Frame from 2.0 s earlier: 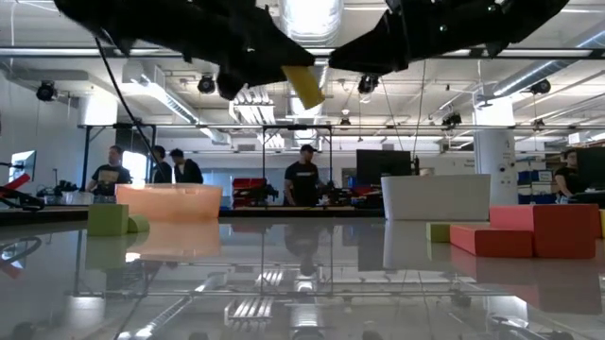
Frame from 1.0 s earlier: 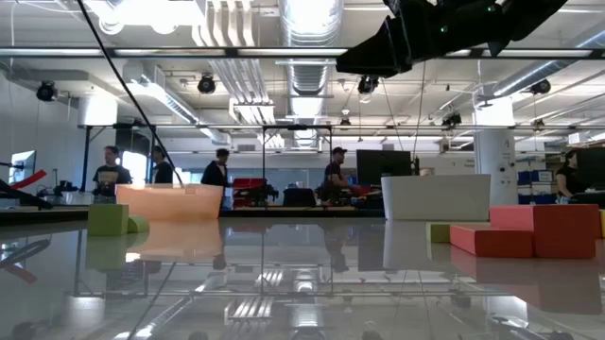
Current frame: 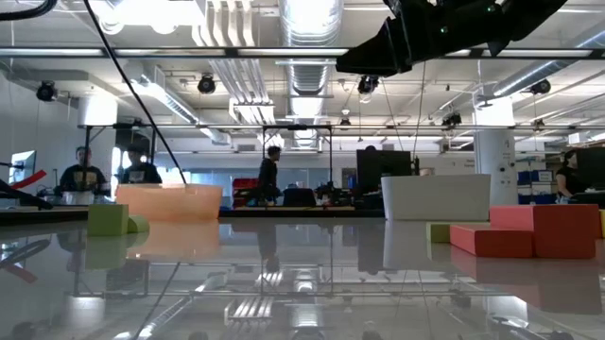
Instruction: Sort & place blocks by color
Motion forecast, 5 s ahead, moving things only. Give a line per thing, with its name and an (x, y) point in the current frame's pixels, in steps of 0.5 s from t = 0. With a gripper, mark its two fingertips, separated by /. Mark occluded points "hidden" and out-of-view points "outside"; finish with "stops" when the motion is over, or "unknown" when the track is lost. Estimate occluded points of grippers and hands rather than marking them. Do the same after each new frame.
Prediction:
green cube block: (108, 220) (108, 220) (108, 220) (108, 220) (109, 203) (165, 138) (174, 151) hidden hidden hidden hidden
green half-round block: (132, 224) (132, 224) (132, 224) (132, 224) (118, 225) stops
robot's left gripper: outside outside (123, 172)/(109, 173) (122, 214)/(111, 219) (115, 211)/(107, 213) (174, 123)/(174, 119) (171, 149)/(177, 150) (159, 186)/(166, 188) (155, 190)/(166, 193) (186, 132)/(197, 132) (227, 74)/(236, 67)
robot's right gripper: (336, 62)/(335, 67) (338, 68)/(337, 74) (340, 74)/(339, 80) (340, 73)/(339, 81) (340, 73)/(339, 82) (340, 74)/(340, 83) (341, 75)/(340, 83) (340, 80)/(342, 85) (341, 81)/(342, 87) (347, 93)/(350, 103) (405, 96)/(396, 111)

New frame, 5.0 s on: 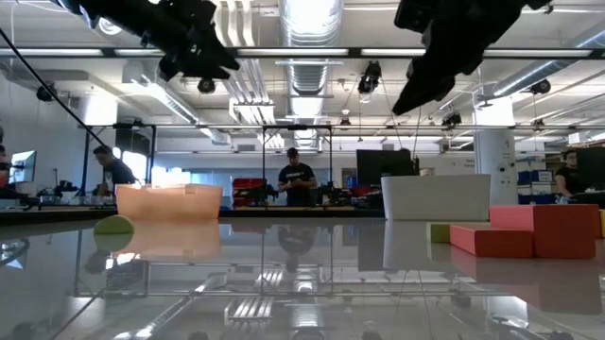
small red block: hidden hidden hidden hidden (582, 221) (562, 210) (458, 156) (405, 140) (420, 165) hidden hidden
robot's right gripper: (405, 96)/(396, 111) (494, 113)/(486, 126) (575, 151)/(558, 157) (566, 176)/(553, 179) (594, 225)/(574, 215) (579, 221)/(569, 216) (450, 149)/(448, 149) (405, 135)/(406, 134) (417, 174)/(417, 173) (413, 194)/(413, 192) (405, 167)/(408, 165)

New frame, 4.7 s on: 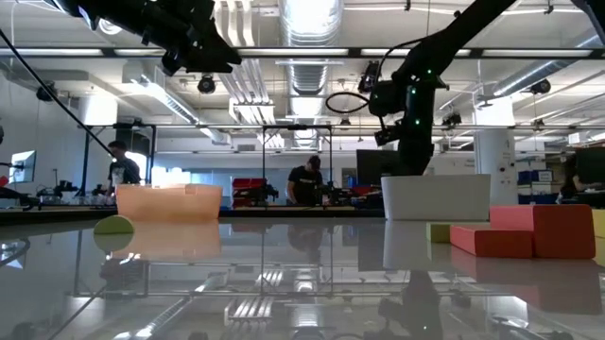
long yellow block: (601, 224) (601, 224) (601, 224) (601, 224) (601, 224) (598, 224) (588, 225) (567, 213) (494, 168) (413, 115) (348, 73)
robot's left gripper: (230, 68)/(237, 61) (233, 69)/(239, 61) (234, 68)/(241, 59) (234, 68)/(240, 59) (238, 50)/(244, 44) (240, 34)/(246, 29) (240, 32)/(246, 27) (240, 33)/(246, 28) (243, 37)/(248, 30) (251, 31)/(255, 21) (262, 17)/(265, 2)
robot's right gripper: (412, 188)/(412, 186) (392, 145)/(395, 147) (380, 107)/(383, 113) (469, 140)/(472, 142) (586, 186)/outside outside (588, 232)/outside (585, 223)/(592, 222) (500, 176)/(505, 176) (420, 116)/(423, 116) (338, 71)/(339, 73)

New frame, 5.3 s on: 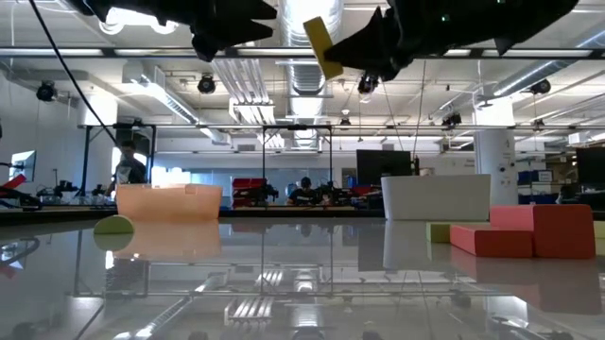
long yellow block: (323, 48) (321, 53) (317, 62) (312, 70) (259, 110) (53, 83) hidden hidden hidden hidden hidden
robot's left gripper: (271, 30)/(275, 15) (306, 30)/(309, 17) (319, 33)/(321, 28) (318, 31)/(319, 28) (283, 97)/(283, 95) (66, 84)/(65, 80) outside outside outside outside (94, 177)/(85, 178)
robot's right gripper: (324, 56)/(325, 58) (322, 62)/(323, 64) (322, 60)/(322, 63) (324, 50)/(326, 59) (345, 35)/(350, 45) (345, 45)/(351, 53) (345, 45)/(350, 53) (345, 47)/(351, 56) (346, 52)/(352, 60) (349, 63)/(354, 70) (351, 69)/(355, 75)

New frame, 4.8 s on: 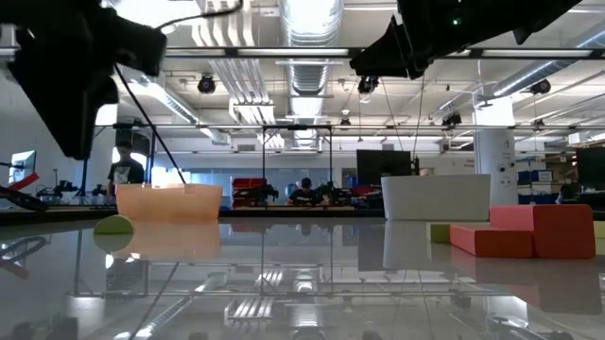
green half-round block: (114, 225) (114, 225) (118, 226) (118, 226) (126, 219) (168, 185) (209, 151) hidden hidden hidden hidden
robot's left gripper: (83, 158)/(76, 156) (104, 205)/(92, 208) (120, 215)/(103, 224) (115, 227)/(113, 232) (120, 226)/(120, 230) (139, 212)/(141, 212) (205, 152)/(211, 152) (171, 180)/(178, 182) (171, 180)/(183, 184) (202, 137)/(214, 138) (246, 83)/(256, 77)
robot's right gripper: (350, 65)/(355, 72) (351, 68)/(355, 74) (351, 69)/(355, 75) (351, 69)/(356, 75) (351, 71)/(356, 77) (351, 71)/(356, 77) (356, 83)/(360, 87) (356, 83)/(359, 86) (356, 84)/(360, 89) (367, 100)/(371, 107) (408, 118)/(408, 130)

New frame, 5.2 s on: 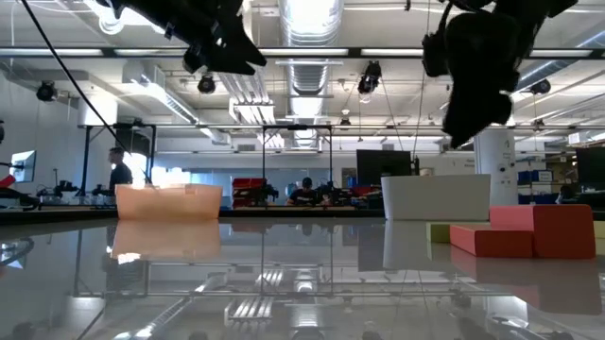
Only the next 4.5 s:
flat yellow block: (597, 230) (597, 230) (597, 230) (589, 228) (581, 227) (534, 195) (373, 61) (359, 22) (354, 7) (354, 14)
robot's left gripper: (252, 70)/(262, 63) (253, 68)/(263, 61) (253, 70)/(262, 64) (250, 74)/(258, 67) (242, 32)/(243, 15) (255, 36)/(256, 19) (284, 34)/(286, 15) (327, 26)/(332, 5) (351, 22)/outside (352, 23)/(354, 15)
robot's right gripper: (447, 131)/(452, 146) (552, 155)/(570, 165) (597, 191)/outside outside (598, 242)/(603, 239) (519, 206)/(523, 205) (356, 35)/(358, 42) outside/(347, 5) stops

